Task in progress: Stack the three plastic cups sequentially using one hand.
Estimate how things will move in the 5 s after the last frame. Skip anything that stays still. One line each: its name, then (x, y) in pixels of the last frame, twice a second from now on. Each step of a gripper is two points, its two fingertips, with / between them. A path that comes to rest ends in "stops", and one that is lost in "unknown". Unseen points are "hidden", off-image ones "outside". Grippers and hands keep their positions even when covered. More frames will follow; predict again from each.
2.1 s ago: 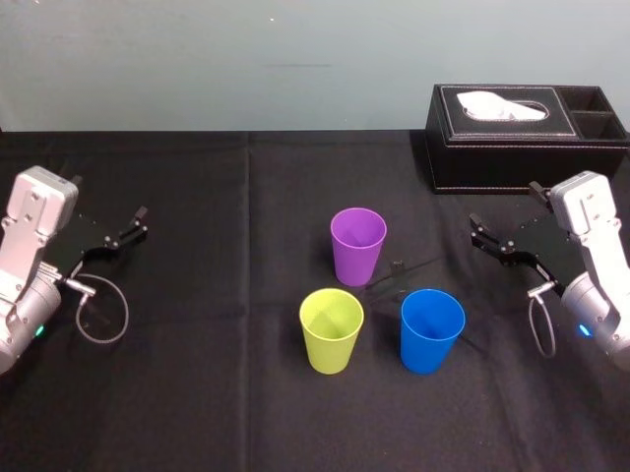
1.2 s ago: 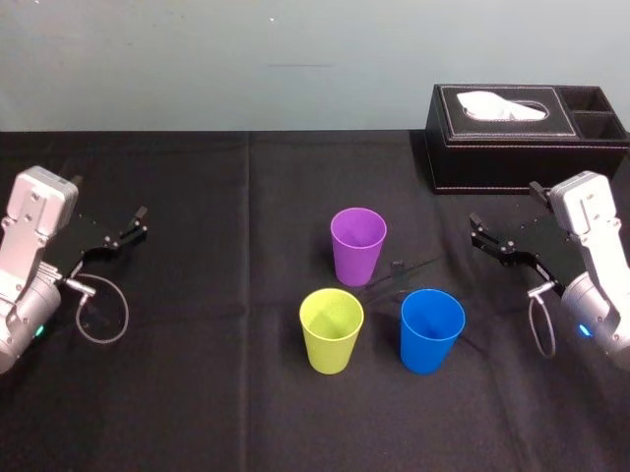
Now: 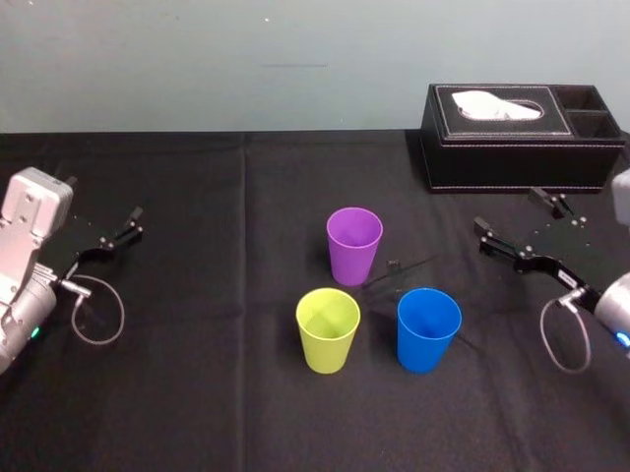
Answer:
blue plastic cup: (427, 329) (427, 329) (428, 329) (429, 329) (430, 329) (430, 329) (430, 329) (430, 329) (430, 329) (429, 323) (422, 293)
robot's right gripper: (481, 222)/(533, 196) (492, 261)/(537, 228) (471, 335)/(508, 290) (453, 360)/(486, 313) (441, 364)/(473, 315) (431, 357)/(462, 310) (411, 347)/(442, 300) (410, 345)/(439, 302) (413, 340)/(436, 305) (413, 339)/(436, 305) (413, 331)/(437, 298)

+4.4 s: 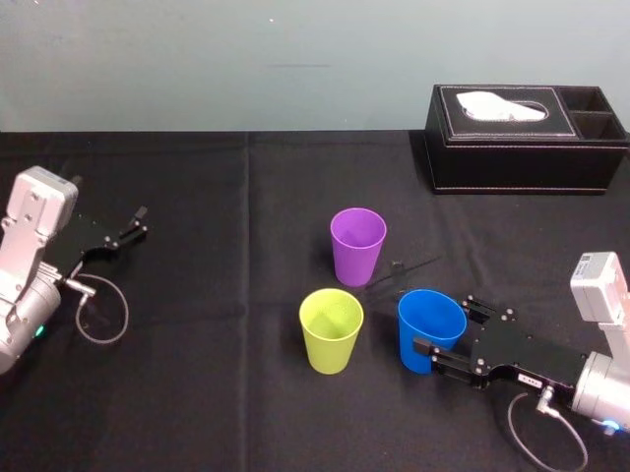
blue plastic cup: (430, 329) (423, 299) (416, 268) (409, 238) (394, 223) (379, 208) (366, 197) (364, 205) (363, 211) (362, 214) (359, 226)
robot's right gripper: (413, 339)/(436, 305) (413, 336)/(436, 302) (412, 300)/(437, 265) (390, 245)/(417, 211) (369, 202)/(397, 172) (354, 193)/(381, 166) (348, 201)/(375, 173) (347, 212)/(373, 186) (346, 221)/(372, 194) (347, 220)/(372, 193) (343, 225)/(378, 188)

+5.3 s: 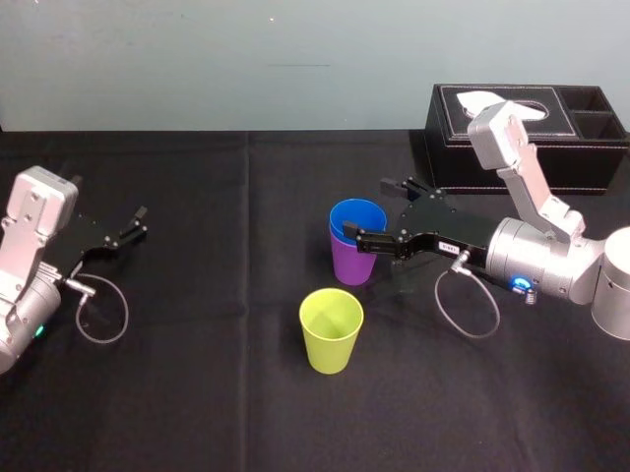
robot's right gripper: (342, 225)/(379, 188) (345, 228)/(381, 190) (371, 276)/(402, 232) (373, 346)/(399, 295) (361, 365)/(386, 313) (344, 369)/(368, 317) (328, 358)/(353, 307) (312, 349)/(338, 300) (314, 346)/(336, 303) (316, 342)/(335, 306) (317, 341)/(336, 305)

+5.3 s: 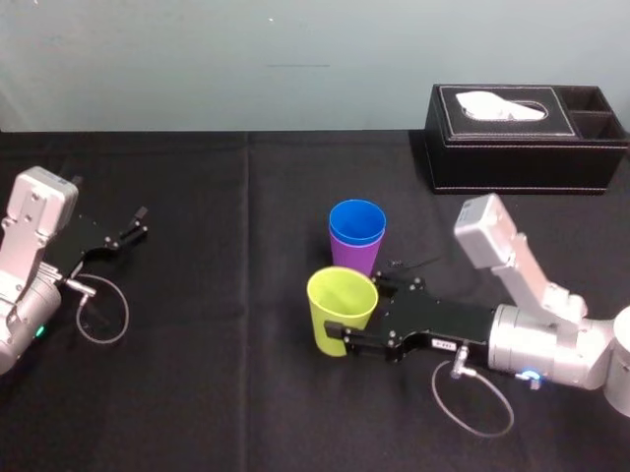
lime green plastic cup: (341, 309) (362, 260) (370, 227) (370, 206) (370, 185) (365, 189) (361, 194) (359, 196) (359, 199) (358, 216) (357, 229)
robot's right gripper: (324, 325)/(345, 288) (346, 273)/(371, 237) (357, 229)/(384, 196) (359, 201)/(386, 171) (352, 194)/(379, 166) (349, 199)/(375, 171) (345, 206)/(371, 178) (345, 210)/(371, 182) (345, 210)/(373, 180) (342, 214)/(378, 176) (341, 214)/(378, 176)

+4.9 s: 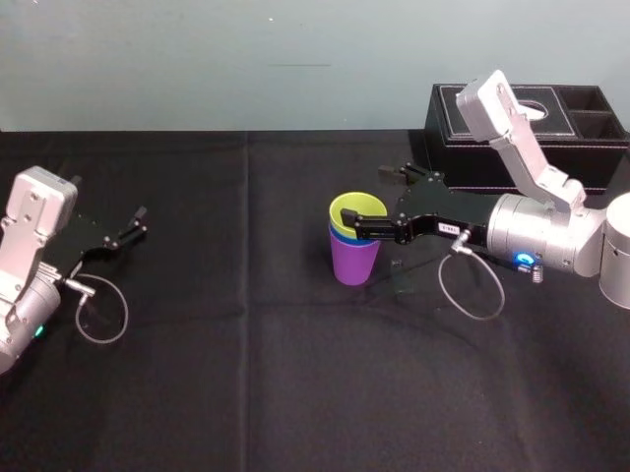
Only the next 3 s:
robot's right gripper: (342, 214)/(378, 176) (356, 207)/(394, 169) (422, 164)/(470, 133) (479, 176)/(531, 150) (481, 206)/(531, 181) (476, 223)/(526, 198) (473, 234)/(521, 210)

